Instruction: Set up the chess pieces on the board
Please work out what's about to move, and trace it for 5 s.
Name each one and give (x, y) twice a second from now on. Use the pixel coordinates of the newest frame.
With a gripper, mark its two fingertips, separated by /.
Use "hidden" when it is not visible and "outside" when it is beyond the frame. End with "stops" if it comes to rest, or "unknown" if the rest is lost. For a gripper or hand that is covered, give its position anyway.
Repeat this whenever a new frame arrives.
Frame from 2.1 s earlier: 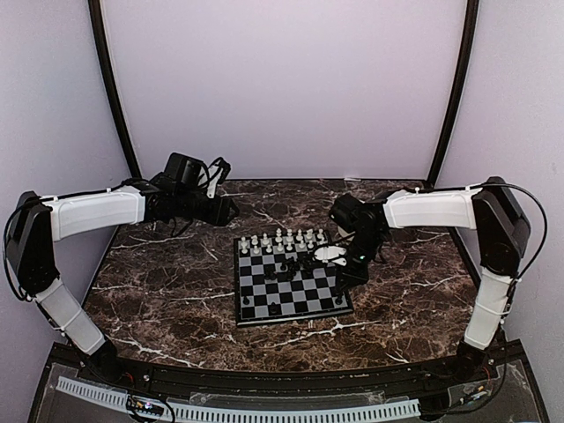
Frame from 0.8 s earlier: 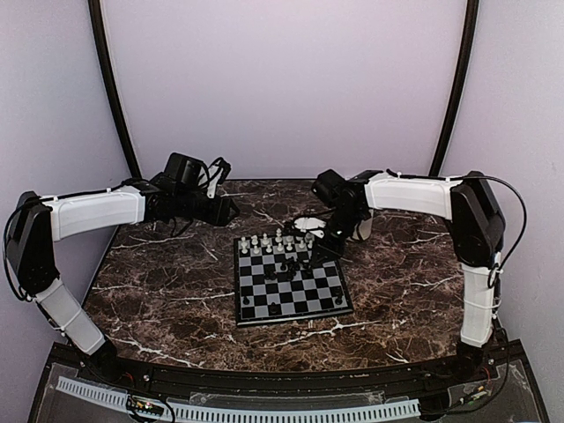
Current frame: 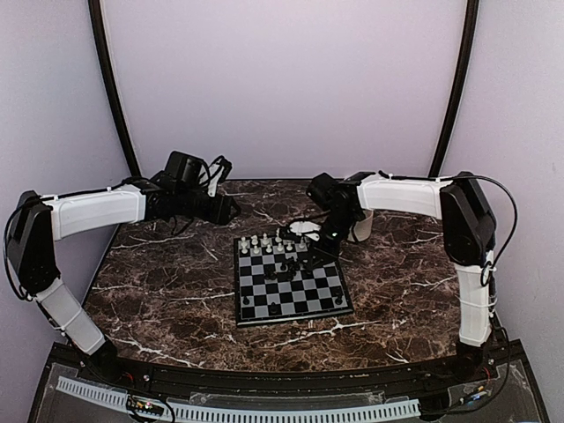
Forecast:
black chess knight: (307, 271) (308, 272) (309, 273) (311, 276) (316, 281) (316, 282) (317, 282) (321, 291) (326, 301) stops
left gripper: (241, 211)/(238, 214) (241, 211)/(238, 214) (241, 211)/(239, 214) (242, 211)/(239, 214) (242, 211)/(240, 215) (242, 211)/(240, 215) (243, 211)/(240, 215) (243, 211)/(241, 215) (243, 211)/(241, 215) (244, 212)/(241, 215) (255, 222)/(252, 226)
right gripper: (305, 266)/(311, 270) (306, 268)/(312, 271) (307, 270)/(312, 272) (310, 273)/(315, 275) (314, 277)/(320, 280) (315, 278)/(320, 281) (315, 279)/(320, 282) (319, 287)/(325, 290) (324, 298)/(330, 300) (324, 298)/(330, 301) (340, 285)/(347, 288)

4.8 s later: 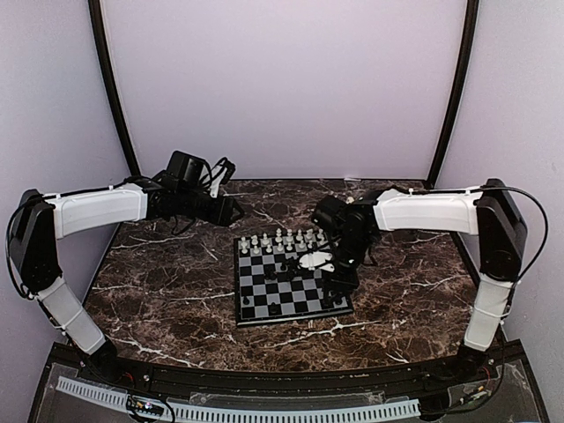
black chess rook: (269, 272) (269, 272) (269, 272) (269, 272) (267, 270) (255, 282) (241, 297) (247, 306) (248, 310) stops
left gripper: (244, 212)/(241, 215) (280, 242)/(274, 248) (276, 267)/(268, 272) (272, 270)/(266, 273) (269, 268)/(264, 270) (257, 279)/(251, 282) (244, 294)/(238, 298) (250, 303)/(243, 306) stops
right gripper: (323, 297)/(332, 300) (376, 258)/(379, 262) (384, 253)/(388, 257) (383, 254)/(386, 259) (382, 257)/(385, 261) stops

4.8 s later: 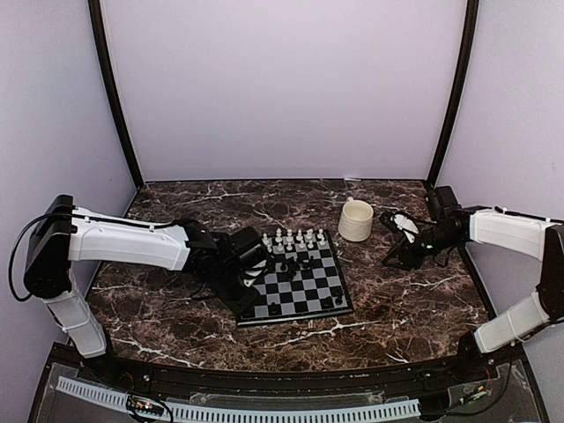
tall black chess piece: (270, 277) (262, 276) (255, 275) (249, 275) (249, 274) (249, 273) (246, 267) (253, 272) (269, 264) (278, 260) (280, 259)
left gripper: (252, 308)/(243, 312) (253, 296)/(244, 299) (253, 283)/(244, 286) (254, 273)/(245, 276) (253, 273)/(247, 275) (252, 271)/(247, 273) (249, 265)/(243, 267) (255, 269)/(251, 272) (270, 261)/(266, 265) (278, 259)/(274, 263) (277, 258)/(273, 263)
right gripper: (382, 261)/(385, 265) (382, 261)/(385, 265) (382, 261)/(385, 265) (382, 262)/(385, 265) (382, 262)/(385, 266) (382, 263)/(385, 266) (380, 261)/(384, 265) (355, 238)/(359, 244) (309, 232)/(315, 237) (281, 244)/(287, 249) (279, 247)/(284, 252)

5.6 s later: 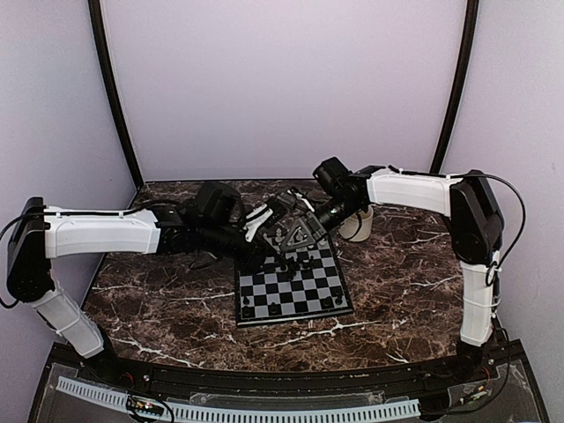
tall black chess piece: (281, 257) (291, 283) (300, 304) stops
left gripper: (276, 255)/(271, 263) (252, 234)/(248, 241) (233, 217)/(229, 223) (234, 217)/(231, 223) (234, 217)/(231, 223) (234, 217)/(231, 223) (235, 217)/(231, 223) (235, 217)/(232, 223) (242, 218)/(239, 225) (264, 230)/(259, 236) (295, 265)/(288, 269)
right gripper: (279, 249)/(283, 253) (289, 278)/(294, 281) (297, 301)/(303, 303) (298, 301)/(304, 303) (298, 301)/(304, 304) (298, 301)/(304, 304) (298, 302)/(305, 304) (297, 302)/(306, 305) (307, 283)/(316, 286) (338, 244)/(344, 250) (382, 238)/(387, 243)

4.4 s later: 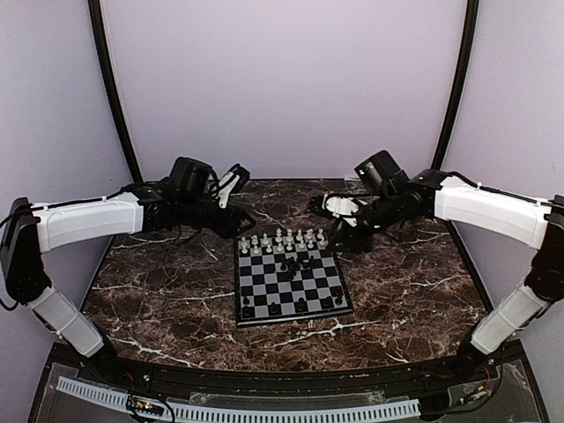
black chess bishop: (290, 275) (290, 275) (290, 275) (290, 275) (290, 274) (283, 268) (305, 290) (311, 296) (313, 301) stops
left gripper: (256, 221)/(251, 227) (287, 256)/(280, 260) (295, 270)/(287, 275) (294, 271)/(287, 275) (293, 271)/(287, 274) (286, 265)/(280, 268) (308, 287)/(303, 290) (314, 293)/(309, 296) (316, 297)/(310, 300) (317, 297)/(310, 300) (326, 291)/(317, 295)
right gripper: (327, 246)/(333, 251) (371, 240)/(376, 245) (381, 240)/(385, 246) stops

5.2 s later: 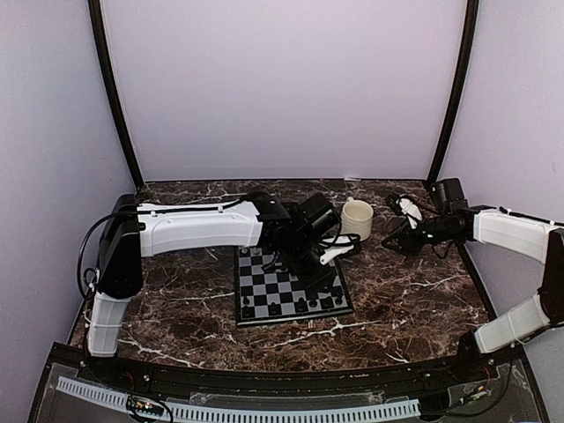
black chess pawn: (283, 266) (283, 266) (283, 266) (283, 266) (282, 266) (275, 272) (264, 289) (260, 296) stops
left gripper: (329, 288)/(319, 293) (302, 260)/(294, 263) (287, 254)/(279, 257) (287, 260)/(279, 263) (285, 263)/(279, 265) (277, 270)/(272, 272) (266, 286)/(261, 289) (263, 294)/(258, 296) (271, 287)/(265, 290) (291, 265)/(285, 268) (311, 253)/(304, 256)

